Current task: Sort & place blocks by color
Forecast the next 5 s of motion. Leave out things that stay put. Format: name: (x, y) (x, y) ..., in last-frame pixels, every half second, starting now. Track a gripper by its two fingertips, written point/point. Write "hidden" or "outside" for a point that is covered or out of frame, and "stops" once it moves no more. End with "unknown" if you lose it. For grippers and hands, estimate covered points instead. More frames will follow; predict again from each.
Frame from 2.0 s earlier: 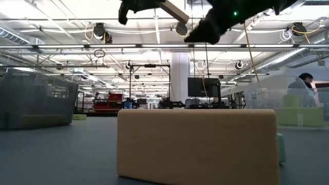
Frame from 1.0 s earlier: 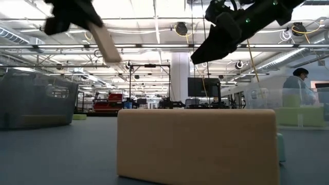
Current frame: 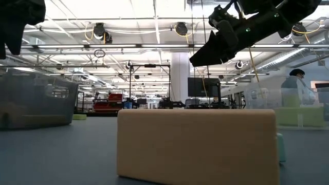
long wooden block: (13, 114) (28, 121) stops
lime green block: (79, 117) (79, 117) (79, 117) (79, 117) (79, 117) (79, 117) (85, 112) hidden hidden hidden hidden
robot's left gripper: (1, 59)/(15, 55) (49, 58)/(60, 53) (73, 76)/(81, 77) (69, 99)/(78, 104) (74, 111)/(83, 115) (72, 120)/(80, 123) (96, 104)/(101, 103) (148, 21)/(150, 13) (160, 4)/outside (174, 9)/outside (174, 6)/outside
robot's right gripper: (190, 61)/(193, 65) (190, 61)/(193, 65) (190, 61)/(193, 65) (190, 61)/(193, 65) (191, 61)/(193, 65) (192, 64)/(195, 68) (191, 62)/(194, 66) (185, 48)/(188, 52) (181, 26)/(182, 33) (182, 8)/(180, 11) (175, 1)/(174, 4)

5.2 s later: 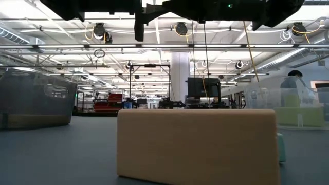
lime green block: hidden hidden hidden hidden hidden (269, 57) (297, 86) (310, 102) (318, 113) (323, 119) (323, 119)
robot's left gripper: (175, 5)/outside (175, 9)/outside (174, 13)/(176, 0) (174, 17)/(176, 1) (173, 25)/(176, 7) (168, 44)/(173, 29) (150, 73)/(155, 63) (154, 85)/(156, 72) (148, 127)/(152, 128) (153, 121)/(154, 123) (160, 47)/(163, 47)
robot's right gripper: (164, 4)/(164, 6) (161, 7)/(163, 8) (162, 9)/(164, 8) (166, 15)/(167, 15) (194, 10)/(194, 12) (253, 61)/(253, 65) (298, 74)/(297, 80) (318, 71)/(309, 85) (294, 41)/(281, 63) (273, 29)/(260, 50) (224, 10)/(223, 31)

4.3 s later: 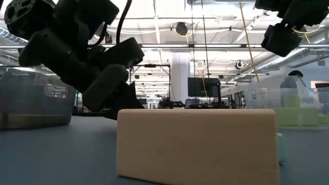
purple block: hidden hidden hidden (176, 32) (172, 42) (169, 47) (167, 51) (166, 49) (172, 25) (178, 1) hidden
robot's left gripper: (147, 129)/(149, 131) (165, 73)/(168, 72) (160, 39)/(164, 38) (164, 36)/(167, 35) (162, 45)/(166, 45) (160, 47)/(164, 48) (159, 47)/(165, 47) (146, 48)/(159, 48) (146, 50)/(158, 47) (145, 52)/(158, 50) (145, 55)/(157, 52)
robot's right gripper: (284, 24)/(269, 49) (243, 23)/(238, 42) (210, 6)/(209, 27) (185, 24)/(187, 48) (166, 26)/(168, 47) (166, 42)/(167, 48) (166, 45)/(167, 48) (170, 48)/(171, 50) outside outside outside

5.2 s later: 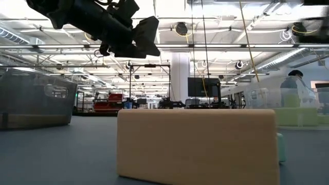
rectangular wooden block: (197, 146) (197, 146) (197, 146) (197, 146) (197, 146) (197, 146) (200, 145) (202, 144) (191, 63) (181, 2) (150, 4)
robot's left gripper: (146, 56)/(158, 53) (145, 58)/(157, 56) (169, 64)/(174, 54) (163, 51)/(158, 31) (158, 52)/(152, 27) (155, 58)/(141, 25) (166, 100)/(133, 76) (156, 119)/(140, 116) (166, 48)/(152, 29) outside outside
robot's right gripper: outside outside outside outside outside/(223, 16) outside outside outside outside outside/(234, 24) outside/(222, 14)

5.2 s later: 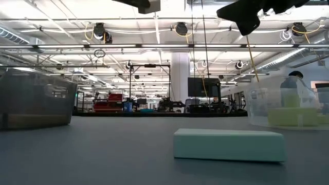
rectangular wooden block: (150, 4) (157, 27) (68, 55) (14, 66) (17, 108) (18, 116) stops
teal block: (229, 145) (229, 145) (229, 145) (229, 145) (229, 145) (229, 145) (229, 145) (229, 145) (230, 140) (234, 99) (162, 16)
robot's left gripper: (140, 5)/(146, 5) (147, 25)/(152, 23) (63, 51)/(68, 47) (6, 59)/(13, 59) (24, 57)/(35, 53) (127, 8)/outside (177, 60)/(171, 42) (197, 117)/(191, 118) (190, 138)/(189, 142) (193, 103)/(192, 101) (151, 23)/(156, 22)
robot's right gripper: outside/(219, 14) (221, 3)/(211, 22) outside/(204, 11) outside/(196, 16) outside/(196, 17) (205, 7)/(198, 26) (208, 17)/(201, 34) (209, 21)/(202, 37) (209, 22)/(203, 39) (214, 36)/(208, 51) (212, 48)/(210, 60)

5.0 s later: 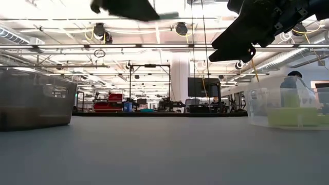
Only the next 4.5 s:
teal block: (162, 16) (157, 7) hidden hidden hidden hidden hidden hidden hidden hidden
robot's left gripper: (151, 23)/(156, 22) (142, 7)/(149, 6) outside outside outside outside outside outside (84, 19)/(87, 12) (77, 28)/(84, 28)
robot's right gripper: (212, 48)/(210, 60) (212, 48)/(210, 60) (213, 48)/(211, 60) (215, 53)/(214, 65) (219, 50)/(217, 64) (218, 47)/(216, 62) (218, 47)/(215, 61) (227, 19)/(219, 33) (222, 38)/(220, 45) (228, 55)/(226, 60)

